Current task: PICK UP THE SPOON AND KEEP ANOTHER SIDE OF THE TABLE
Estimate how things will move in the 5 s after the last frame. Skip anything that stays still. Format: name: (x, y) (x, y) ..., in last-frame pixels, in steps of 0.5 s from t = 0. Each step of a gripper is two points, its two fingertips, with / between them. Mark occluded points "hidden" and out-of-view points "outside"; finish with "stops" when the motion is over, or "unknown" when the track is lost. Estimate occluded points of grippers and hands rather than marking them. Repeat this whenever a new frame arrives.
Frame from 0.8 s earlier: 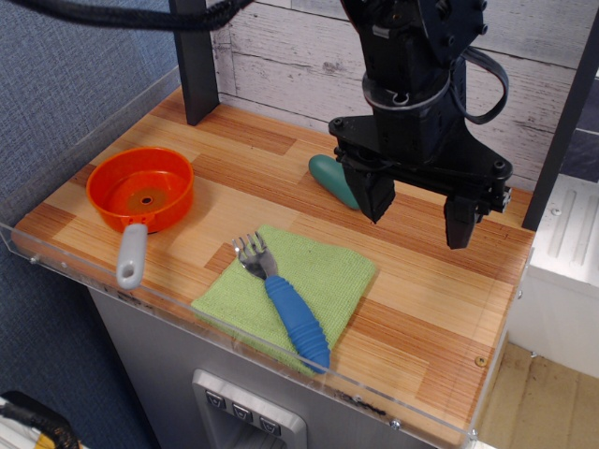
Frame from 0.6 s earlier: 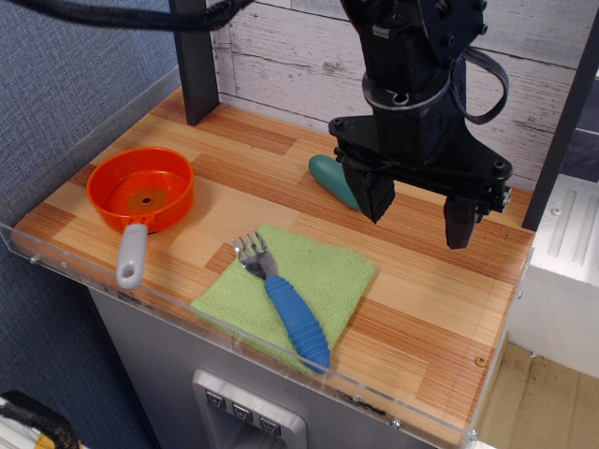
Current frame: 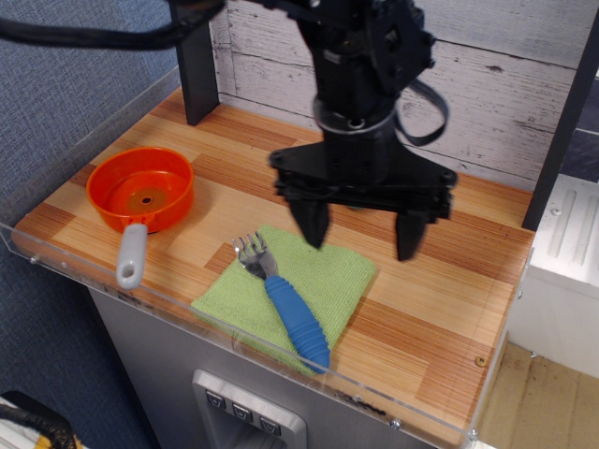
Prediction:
fork with blue handle: (285, 303) (285, 303) (285, 303) (285, 303) (285, 303) (284, 303) (282, 298) (276, 267) (291, 234) (353, 232) (423, 241)
black robot gripper: (316, 247)/(405, 259) (280, 276)/(369, 259) (271, 297)/(336, 274) (266, 322)/(327, 294) (263, 332)/(325, 306) (265, 335)/(319, 315) (273, 325)/(311, 310) (267, 297)/(307, 282) (277, 265)/(319, 253) (333, 256)/(375, 254) (400, 258)/(440, 264)

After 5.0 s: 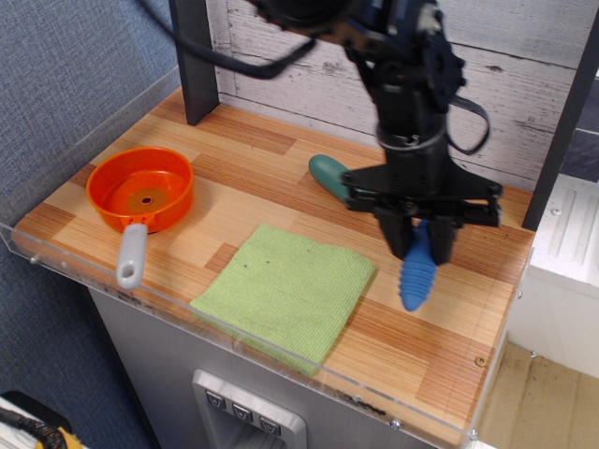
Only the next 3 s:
fork with blue handle: (423, 241) (464, 257) (470, 257) stops
black robot gripper: (400, 258)/(440, 264) (441, 269)/(480, 276) (444, 269)/(487, 275) (433, 261)/(493, 268) (407, 241)/(482, 254) (384, 217)/(462, 238) (375, 189)/(461, 217)

